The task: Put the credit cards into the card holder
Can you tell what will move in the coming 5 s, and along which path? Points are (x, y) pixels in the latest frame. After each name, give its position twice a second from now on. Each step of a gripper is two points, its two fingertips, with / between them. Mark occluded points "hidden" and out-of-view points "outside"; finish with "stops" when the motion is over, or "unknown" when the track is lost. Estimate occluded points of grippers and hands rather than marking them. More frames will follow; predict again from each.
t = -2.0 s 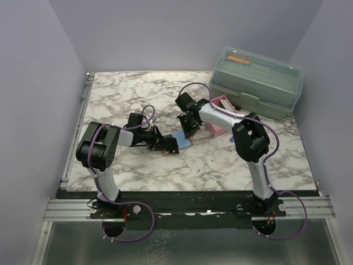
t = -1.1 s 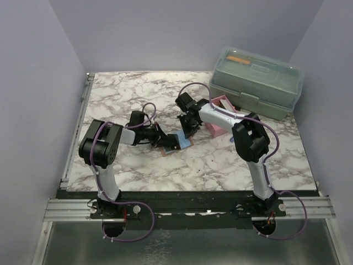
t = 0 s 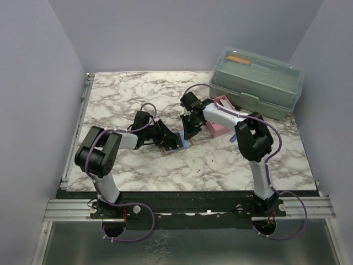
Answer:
brown card holder with blue sleeves: (176, 143) (176, 143) (169, 145) (169, 145) (166, 145) (163, 145) (163, 145) (165, 144) stops
robot's left gripper: (173, 141)/(177, 137) (173, 142)/(179, 137) (169, 147)/(178, 140) (166, 149)/(176, 143) (166, 146)/(176, 140) (163, 144)/(173, 138) (163, 141)/(174, 135) (161, 143)/(171, 137) (165, 139)/(174, 133) (168, 139)/(169, 139) (167, 142)/(167, 141)
robot's right gripper: (186, 139)/(186, 139) (185, 140)/(186, 140) (186, 140)/(189, 140) (186, 140)/(190, 139) (184, 139)/(189, 139) (184, 139)/(190, 139) (183, 139)/(189, 139) (183, 139)/(189, 139) (183, 139)/(189, 139) (179, 135)/(183, 136) (175, 138)/(182, 139)

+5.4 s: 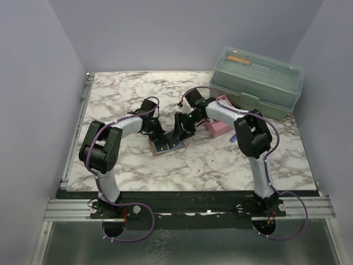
robot's left gripper: (167, 141)/(167, 141) (162, 139)/(166, 136) (134, 140)/(143, 134) (147, 142)/(156, 134) (163, 140)/(172, 134) (166, 139)/(176, 134) (165, 141)/(175, 137) stops
robot's right gripper: (172, 139)/(178, 140) (169, 138)/(173, 140) (157, 140)/(164, 141) (202, 112)/(212, 110) (221, 113)/(227, 112) (224, 109)/(230, 107) (224, 108)/(230, 105) (226, 109)/(230, 107) stops

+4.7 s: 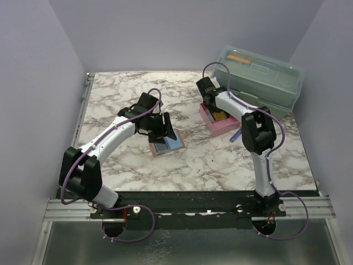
robot's right gripper: (227, 108)/(231, 106) (229, 106)/(230, 106) (227, 106)/(227, 106) (226, 110)/(226, 110) (221, 113)/(229, 111) (212, 119)/(223, 118) (214, 107)/(223, 106) (220, 108)/(228, 105) (226, 110)/(232, 108) (228, 109)/(232, 107) (229, 107)/(229, 106)

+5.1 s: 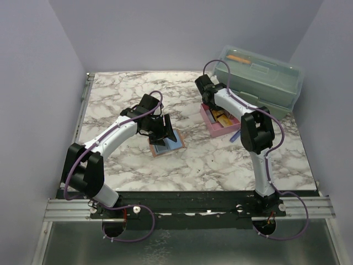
grey credit card with black stripe: hidden (226, 112) (225, 109) (225, 106) (201, 118) (172, 133) (171, 139) (171, 141) (171, 142) (171, 142) (167, 141)
robot's left gripper: (165, 144)/(176, 141) (166, 144)/(177, 140) (164, 147)/(175, 142) (152, 143)/(163, 135) (148, 153)/(160, 147) (149, 152)/(156, 149) stops
robot's right gripper: (229, 107)/(229, 107) (227, 106)/(227, 106) (222, 117)/(222, 117) (225, 111)/(225, 111) (194, 110)/(194, 110) (177, 133)/(177, 133) (175, 138)/(175, 138) (175, 142)/(175, 142) (175, 141)/(175, 141) (174, 143)/(174, 143) (172, 141)/(172, 141)

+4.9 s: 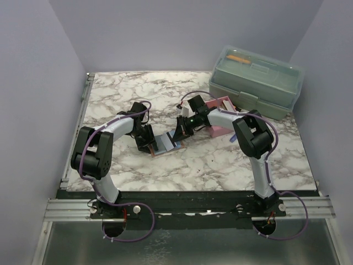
grey credit card with black stripe: (168, 141) (165, 141) (164, 142) (162, 142) (161, 142) (161, 143) (160, 143) stops
robot's left gripper: (150, 152)/(157, 149) (150, 152)/(157, 149) (149, 153)/(158, 149) (142, 151)/(147, 148) (146, 152)/(150, 150) (146, 152)/(150, 150) (146, 152)/(150, 150) (145, 153)/(150, 150) (142, 154)/(147, 151) (143, 152)/(148, 149) (141, 153)/(149, 148)
robot's right gripper: (172, 141)/(172, 141) (171, 140)/(171, 140) (168, 142)/(168, 142) (168, 142)/(170, 143) (156, 143)/(160, 143) (162, 143)/(170, 143) (155, 144)/(162, 143) (152, 142)/(160, 141) (153, 137)/(162, 136) (150, 142)/(159, 141) (166, 129)/(176, 127)

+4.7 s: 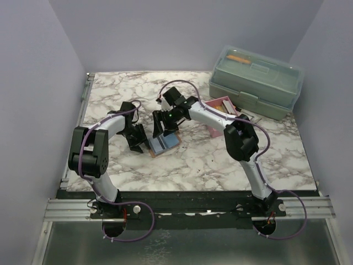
brown card holder with blue sleeves: (164, 143) (163, 143) (164, 142) (165, 139) (165, 136) (164, 136) (168, 136) (171, 134) stops
grey credit card with black stripe: (158, 145) (158, 144) (160, 144) (160, 141) (161, 138) (161, 136) (163, 136) hidden hidden hidden hidden
robot's left gripper: (142, 151)/(149, 148) (143, 151)/(150, 143) (149, 149)/(156, 138) (153, 139)/(158, 128) (170, 130)/(175, 120) (148, 128)/(156, 118) (153, 133)/(157, 128) (173, 132)/(175, 128) (172, 134)/(173, 133) (172, 134)/(172, 134) (169, 131)/(169, 131)
robot's right gripper: (155, 136)/(164, 135) (171, 132)/(177, 130) (177, 139)/(183, 139) (177, 139)/(182, 140) (180, 139)/(187, 140) (178, 132)/(186, 133) (178, 128)/(187, 130) (183, 126)/(187, 127) (183, 129)/(186, 130) (184, 130)/(185, 130) (184, 131)/(184, 131)

